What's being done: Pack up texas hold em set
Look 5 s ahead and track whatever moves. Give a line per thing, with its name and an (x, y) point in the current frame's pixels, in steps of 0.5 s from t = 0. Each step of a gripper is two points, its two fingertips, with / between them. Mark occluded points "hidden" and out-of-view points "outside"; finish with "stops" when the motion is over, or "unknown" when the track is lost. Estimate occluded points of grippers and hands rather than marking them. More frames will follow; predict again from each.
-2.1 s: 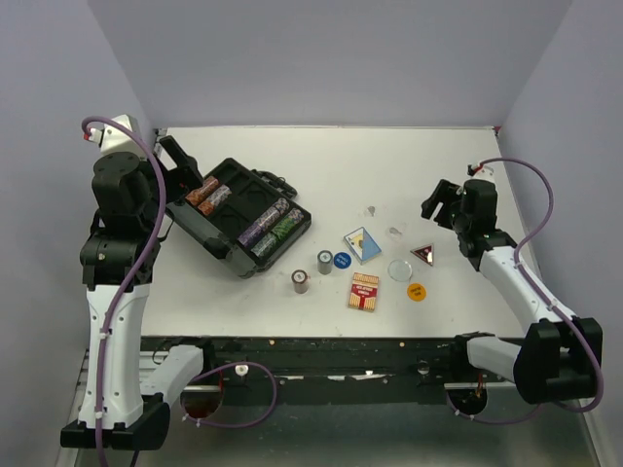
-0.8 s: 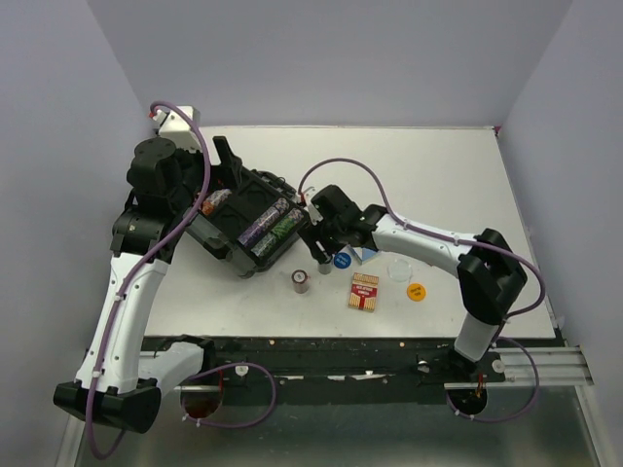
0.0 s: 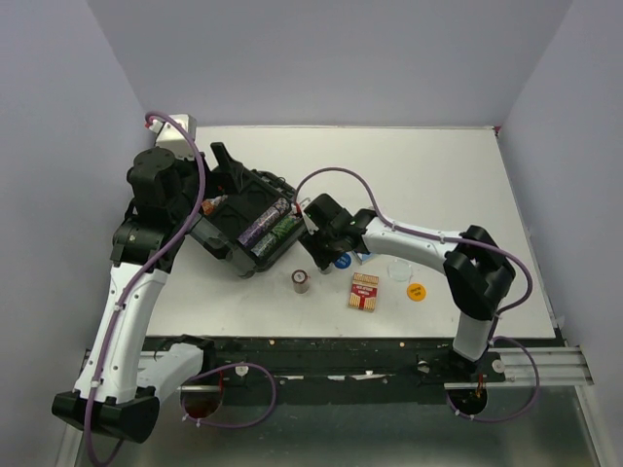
grey poker chip stack: (324, 262) (342, 235) (339, 214) (322, 201) (310, 192) (298, 184) (281, 165) hidden hidden hidden hidden
robot's left gripper: (205, 165)/(241, 164) (219, 165)/(254, 170) (282, 177)/(305, 198) (297, 191)/(317, 215) (303, 192)/(320, 208) (308, 197)/(318, 206) (266, 169)/(277, 178) (234, 152)/(245, 159) (229, 161)/(239, 168) (229, 165)/(240, 171) (227, 171)/(238, 176)
robot's right gripper: (317, 263)/(329, 252) (331, 249)/(342, 243) (324, 181)/(332, 182) (314, 190)/(318, 194) (314, 190)/(318, 194) (313, 186)/(319, 192) (347, 159)/(358, 169) (355, 158)/(369, 165) (358, 162)/(374, 168) stops

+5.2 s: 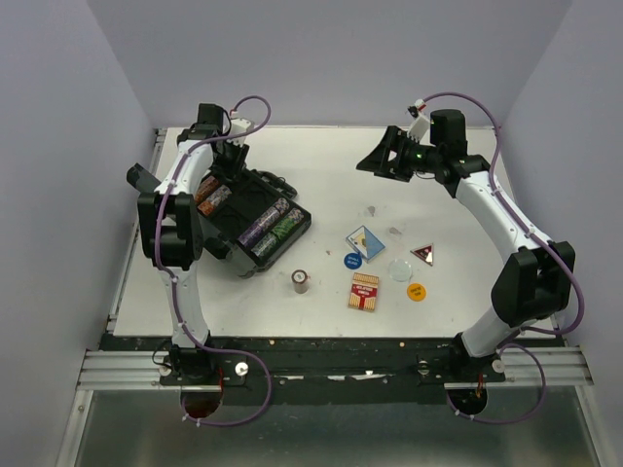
red poker chip stack: (300, 281) (300, 281) (300, 281) (300, 281) (300, 281) (300, 281) (300, 281) (300, 281) (300, 281) (300, 281) (324, 252)
robot's left gripper: (227, 174)/(238, 179) (227, 179)/(238, 184) (227, 180)/(238, 184) (221, 178)/(240, 186) (219, 172)/(243, 180) (214, 140)/(244, 149) (236, 175)/(267, 183) (224, 170)/(258, 173) (221, 171)/(255, 173) (218, 174)/(253, 176) (230, 169)/(263, 175)
robot's right gripper: (359, 166)/(375, 172) (359, 166)/(375, 172) (359, 166)/(375, 172) (359, 166)/(375, 172) (360, 167)/(376, 172) (334, 201)/(353, 195) (299, 259)/(315, 243) (288, 279)/(302, 260) (288, 283)/(301, 265) (294, 284)/(302, 274) (314, 256)/(325, 249)

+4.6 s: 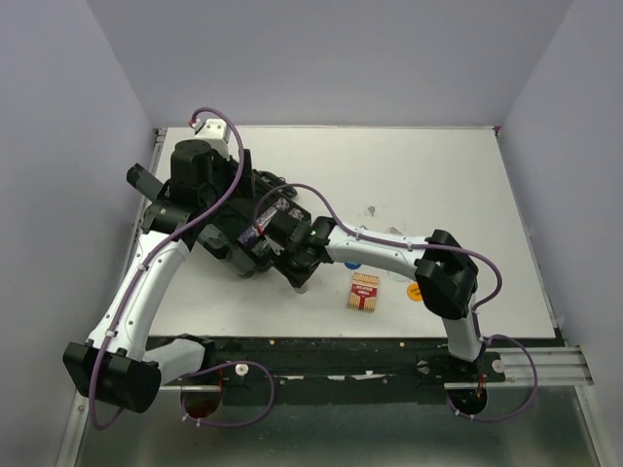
red poker chip stack: (300, 281) (328, 247) (326, 210) (324, 207) (322, 203) (319, 200) (277, 169) hidden hidden hidden (224, 168)
robot's left gripper: (218, 174)/(252, 176) (236, 168)/(268, 177) (301, 182)/(316, 200) (316, 197)/(329, 213) (322, 204)/(329, 212) (321, 203)/(328, 211) (272, 176)/(282, 184) (222, 138)/(234, 145) (214, 146)/(225, 153) (216, 154)/(226, 161) (215, 160)/(225, 166)
robot's right gripper: (294, 284)/(302, 274) (322, 244)/(333, 239) (328, 202)/(334, 204) (323, 196)/(326, 200) (324, 197)/(327, 201) (323, 185)/(333, 191) (342, 156)/(360, 160) stops

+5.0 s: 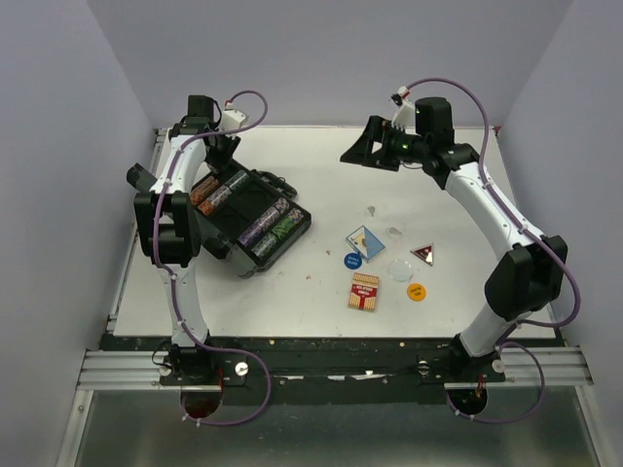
robot's left gripper: (215, 160)/(225, 166) (214, 159)/(225, 165) (216, 160)/(226, 166) (213, 155)/(231, 164) (212, 151)/(233, 161) (204, 113)/(229, 123) (192, 112)/(221, 115) (190, 145)/(219, 139) (188, 145)/(217, 138) (186, 138)/(216, 132) (185, 138)/(215, 132)
robot's right gripper: (343, 158)/(363, 162) (342, 160)/(362, 165) (343, 159)/(363, 164) (343, 159)/(363, 164) (344, 160)/(363, 165) (349, 165)/(371, 167) (365, 190)/(392, 193) (388, 225)/(408, 227) (385, 226)/(398, 224) (383, 233)/(391, 230) (390, 232)/(393, 231)

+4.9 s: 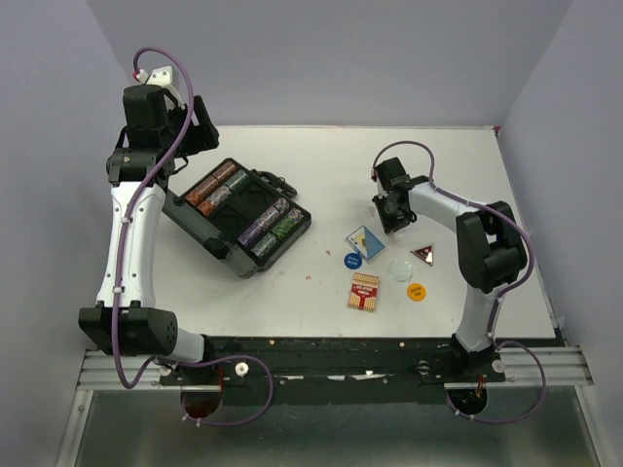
small clear plastic packet: (394, 232) (393, 233) (356, 208) (309, 197) (276, 196) (266, 195) (258, 196) hidden hidden hidden (253, 198)
robot's left gripper: (186, 138)/(215, 132) (183, 140)/(213, 133) (180, 140)/(211, 134) (178, 140)/(209, 134) (181, 142)/(212, 136) (183, 144)/(213, 138) (184, 146)/(214, 140) (184, 150)/(214, 145) (183, 152)/(214, 147) (181, 153)/(212, 147) (174, 150)/(206, 144)
robot's right gripper: (388, 231)/(394, 229) (391, 232)/(391, 232) (359, 208)/(359, 208) (303, 190)/(303, 190) (268, 191)/(268, 191) (265, 192)/(265, 192) (255, 201)/(255, 201) (250, 205)/(250, 205) (244, 206)/(256, 199) (242, 200)/(257, 192) (324, 170)/(342, 169)

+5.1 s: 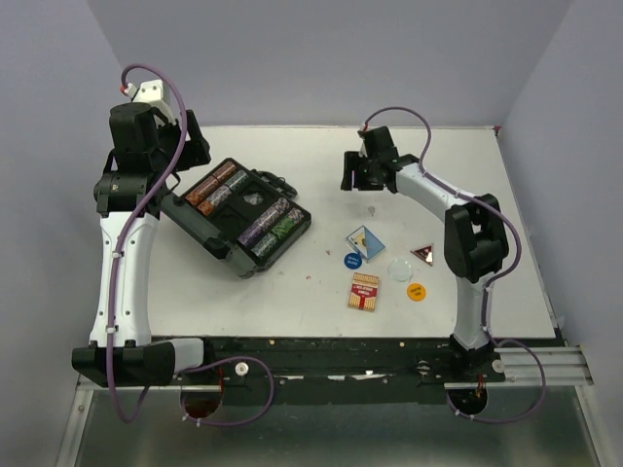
small silver key: (371, 210) (371, 210) (371, 210) (371, 210) (343, 202) (296, 189) (257, 208) (241, 218) hidden hidden hidden
robot's right gripper: (340, 187)/(359, 187) (356, 202)/(372, 202) (365, 206)/(379, 206) (367, 210)/(376, 210) (368, 212)/(369, 212) (314, 189)/(314, 189) (250, 214)/(250, 214) (241, 223)/(241, 223) (236, 223)/(236, 223) (232, 223)/(232, 223) (224, 227)/(233, 220)

